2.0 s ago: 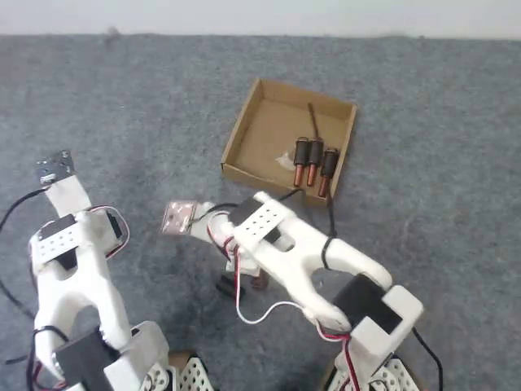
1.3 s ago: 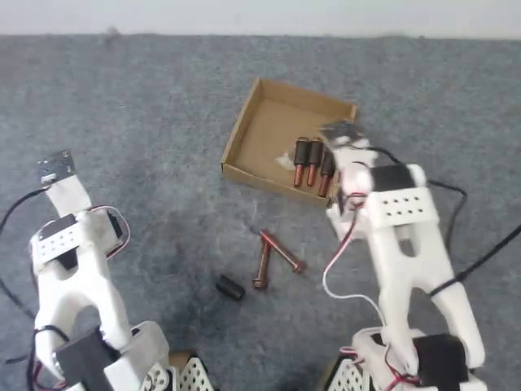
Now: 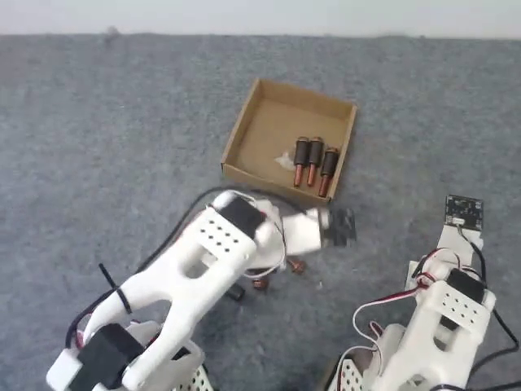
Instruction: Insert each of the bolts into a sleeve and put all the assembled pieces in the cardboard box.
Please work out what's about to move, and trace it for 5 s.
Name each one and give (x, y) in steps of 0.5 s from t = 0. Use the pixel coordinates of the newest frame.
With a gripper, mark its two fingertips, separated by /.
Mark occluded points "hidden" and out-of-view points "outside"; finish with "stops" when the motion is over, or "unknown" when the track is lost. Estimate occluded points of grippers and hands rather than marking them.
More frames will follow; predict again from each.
copper bolt: (282, 252) (282, 252) (282, 252) hidden hidden hidden (301, 245) (301, 245) (303, 245) hidden hidden
copper bolt: (263, 264) (263, 264) (263, 264) (262, 267) (261, 271) (261, 275) (262, 280) stops
left gripper: (256, 238)/(257, 259) (266, 240)/(265, 261) (277, 242)/(274, 262) (280, 241)/(279, 261) (284, 240)/(284, 260) (287, 239)/(292, 258) (291, 237)/(308, 250) (293, 238)/(312, 248) (298, 236)/(310, 243) (289, 223)/(299, 228) (245, 210)/(255, 212)

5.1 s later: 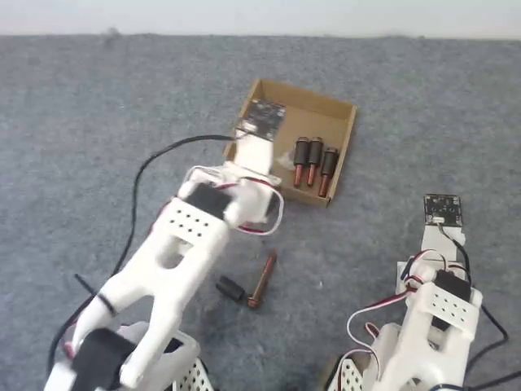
black sleeve: hidden hidden hidden hidden (347, 121) (338, 96) (285, 130) (241, 180) (239, 214) (247, 220) (248, 219)
left gripper: (234, 207)/(245, 209) (192, 217)/(203, 217) (150, 228)/(161, 225) (139, 230)/(150, 226) (137, 230)/(147, 226) (137, 230)/(147, 226) (136, 228)/(147, 225) (136, 227)/(147, 224) (137, 228)/(147, 225) (142, 219)/(152, 216) (151, 193)/(163, 190)
right gripper: (404, 277)/(421, 277) (387, 239)/(405, 238) (370, 201)/(388, 199) (353, 160)/(372, 156) (337, 120)/(358, 115) (327, 95)/(347, 93) (275, 132)/(294, 127) (232, 183)/(250, 174) (230, 218)/(247, 205) (237, 224)/(255, 211) (239, 222)/(256, 211)

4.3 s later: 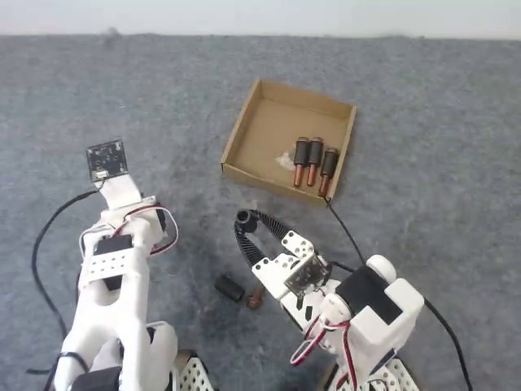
copper bolt: hidden hidden hidden (188, 168) (207, 160) (226, 168) (226, 167) (235, 181) (239, 194) (240, 202) (243, 209)
left gripper: (138, 230)/(148, 226) (147, 204)/(159, 200) (157, 177)/(169, 174) (180, 156)/(193, 152) (197, 147)/(210, 147) (216, 153)/(230, 153) (212, 152)/(226, 151) (219, 165)/(235, 164) (223, 178)/(238, 177) (225, 186)/(239, 185) (229, 194)/(243, 194)

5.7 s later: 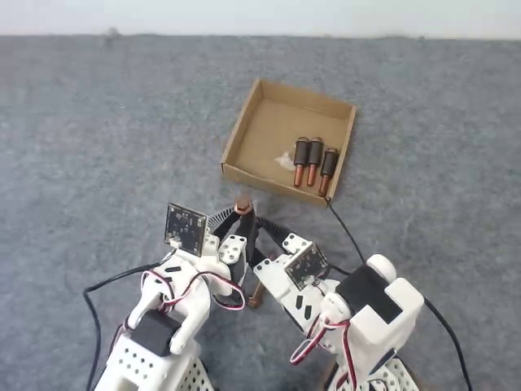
copper bolt: (248, 221) (250, 227) (252, 230) (251, 229) (251, 230) (250, 229) (251, 228) (258, 226) (278, 219) (304, 185) (307, 152)
black sleeve: (249, 229) (249, 229) (250, 228) (250, 228) (250, 228) (248, 227) (248, 224) (255, 220) (276, 211) (303, 177) hidden
left gripper: (236, 209)/(251, 209) (229, 212)/(278, 226) (212, 210)/(260, 218) (164, 196)/(205, 191) (139, 198)/(163, 190) (150, 216)/(156, 213) (155, 230)/(162, 227) (156, 243)/(163, 241) stops
right gripper: (240, 233)/(258, 219) (240, 232)/(258, 218) (240, 231)/(259, 218) (240, 231)/(259, 218) (239, 231)/(258, 217) (238, 229)/(256, 216) (238, 226)/(256, 213) (246, 221)/(264, 209) (268, 211)/(285, 201) (295, 180)/(312, 174) (299, 149)/(316, 146)

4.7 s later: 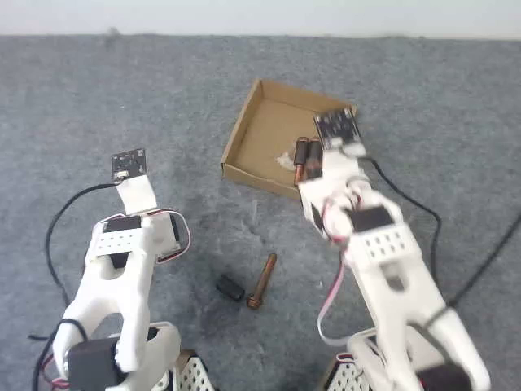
copper bolt: (315, 171) (302, 140) (291, 137) (288, 144) hidden (289, 147) stops
black sleeve: (314, 164) hidden hidden (287, 138) hidden (289, 140) stops
left gripper: (152, 243)/(160, 240) (152, 243)/(160, 240) (150, 242)/(157, 239) (150, 242)/(157, 239) (150, 242)/(157, 239) (150, 242)/(157, 239) (150, 242)/(157, 239) (130, 236)/(137, 232) (121, 229)/(128, 225) stops
right gripper: (306, 167)/(323, 163) (294, 137)/(311, 134) (284, 137)/(300, 134) (281, 140)/(299, 137) (273, 152)/(293, 147) (254, 214)/(270, 201) (242, 277)/(255, 258) (232, 292)/(246, 272) (228, 296)/(241, 276) (227, 297)/(238, 280) (237, 292)/(247, 277)

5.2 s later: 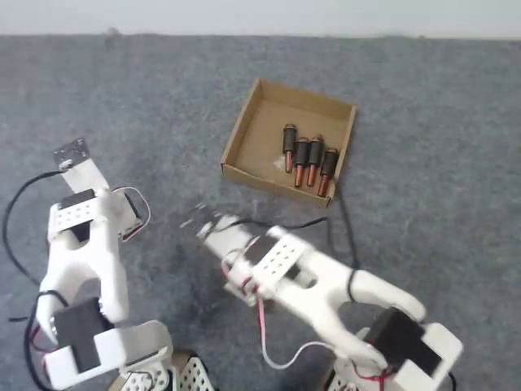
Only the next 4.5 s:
copper bolt: (271, 283) (282, 286) (287, 287) (287, 287) (287, 287) (290, 287) (294, 287) (294, 287) (294, 287) (264, 275)
left gripper: (118, 226)/(125, 222) (127, 229)/(134, 226) (152, 231)/(160, 230) (188, 234)/(196, 235) (234, 252)/(243, 257) (256, 262)/(266, 269) (271, 268)/(282, 277) (270, 272)/(283, 279) (279, 270)/(298, 276) (270, 261)/(278, 269)
right gripper: (243, 288)/(254, 275) (312, 266)/(327, 258) (362, 258)/(379, 256) (400, 260)/(417, 264) (408, 261)/(424, 266) stops

